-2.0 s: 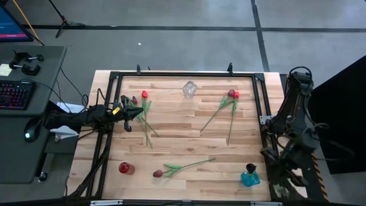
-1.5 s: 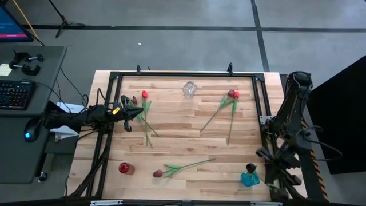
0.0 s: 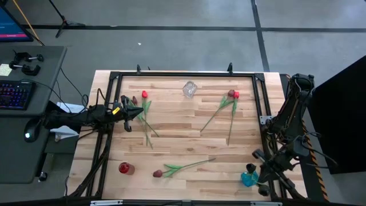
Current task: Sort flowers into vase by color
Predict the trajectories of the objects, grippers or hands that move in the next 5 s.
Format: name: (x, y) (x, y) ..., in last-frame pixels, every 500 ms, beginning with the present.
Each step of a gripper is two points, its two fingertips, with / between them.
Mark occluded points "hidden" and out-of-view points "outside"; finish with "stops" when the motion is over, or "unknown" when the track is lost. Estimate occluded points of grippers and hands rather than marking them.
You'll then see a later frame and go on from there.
robot's right gripper: (258, 184)/(258, 184) (259, 187)/(254, 181) (272, 184)/(265, 177) (260, 149)/(257, 140) (214, 112)/(215, 104) (180, 103)/(181, 98) (164, 117)/(164, 112) (148, 125)/(148, 120) (148, 124)/(149, 119) (150, 128)/(152, 123) (157, 125)/(157, 125)

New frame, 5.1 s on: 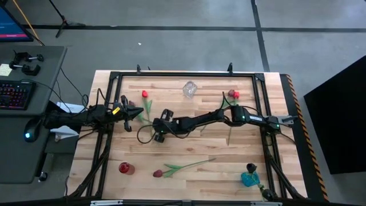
black tulip: (141, 120) (156, 111) (165, 105) (172, 101) (179, 92) (190, 94) (206, 120) stops
red tulip: (148, 113) (158, 109) (164, 108) (170, 112) (174, 120) (176, 125) stops
purple tulip: (144, 118) (159, 112) (167, 107) (171, 109) (173, 119) (174, 125) stops
robot's right gripper: (159, 124)/(159, 123) (171, 113)/(171, 113) (178, 103)/(178, 103) (181, 100)/(181, 100) (187, 97)/(187, 97) (211, 99)/(211, 99) (216, 106)/(216, 106) (208, 116)/(212, 109) (205, 120)/(208, 114) (205, 122)/(208, 117) (203, 123)/(206, 118)

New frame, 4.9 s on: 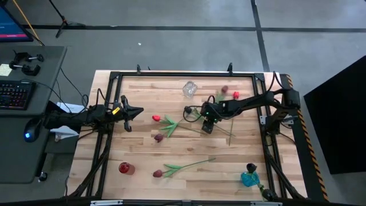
black tulip: (206, 120) (206, 120) (206, 120) (206, 117) (217, 117) (249, 137) (268, 163) (277, 187) (270, 188) (261, 178) (258, 174)
robot's right gripper: (204, 124)/(206, 118) (203, 120)/(205, 116) (205, 121)/(207, 118) (206, 117)/(207, 117) (211, 117)/(211, 117) (238, 133)/(238, 133) (261, 161)/(261, 161) (274, 188)/(274, 188) (265, 186)/(265, 186) (257, 175)/(257, 175) (256, 175)/(256, 175)

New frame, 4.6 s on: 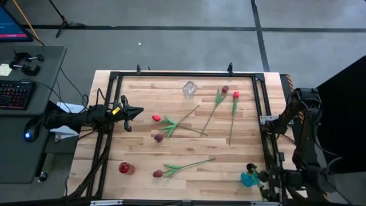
black tulip: (260, 175) (257, 174) (255, 173) (255, 172) stops
robot's right gripper: (257, 175)/(257, 175) (257, 175)/(257, 175) (259, 181)/(258, 173) (274, 189)/(270, 173) (265, 171)/(261, 155) (236, 112)/(242, 101) (221, 89)/(228, 82) (203, 86)/(209, 82) (201, 86)/(207, 83) (211, 104)/(218, 102) (215, 106)/(222, 106)

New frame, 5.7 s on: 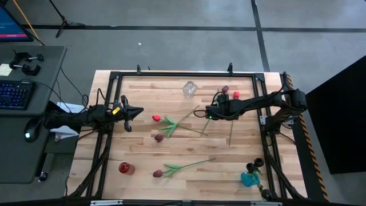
red tulip: (233, 113) (233, 113) (233, 113) (234, 113) (226, 103) (210, 87) (192, 73) (192, 69) (191, 65) (189, 65) (186, 70)
robot's right gripper: (217, 106)/(224, 106) (218, 104)/(226, 103) (234, 113)/(241, 113) (233, 112)/(239, 112) (235, 109)/(235, 109) (211, 88)/(211, 88) (191, 75)/(191, 75) (194, 64)/(194, 64) (191, 63)/(191, 63) (189, 64)/(189, 64) (185, 72)/(187, 70)

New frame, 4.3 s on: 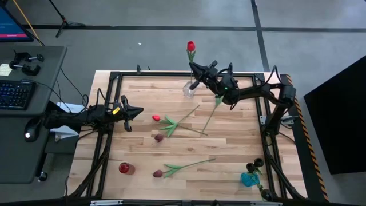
red tulip: (176, 125) (176, 125) (176, 125) (176, 125) (176, 125) (176, 125) (176, 125) (176, 125) (175, 123) (183, 102) (194, 103)
purple tulip: (174, 125) (174, 125) (174, 125) (174, 125) (174, 125) (175, 126) (175, 126) (175, 126) (173, 125) (178, 109) (171, 146)
red tulip: (191, 62) (187, 68) (184, 73) (182, 75) stops
robot's right gripper: (190, 62)/(190, 62) (185, 70)/(186, 69) (185, 77)/(191, 72) (189, 99)/(194, 91) (179, 129)/(181, 120) (180, 130)/(182, 121) (179, 129)/(181, 123) (183, 127)/(183, 127) (180, 122)/(180, 122) (188, 106)/(188, 106) (196, 104)/(196, 104)

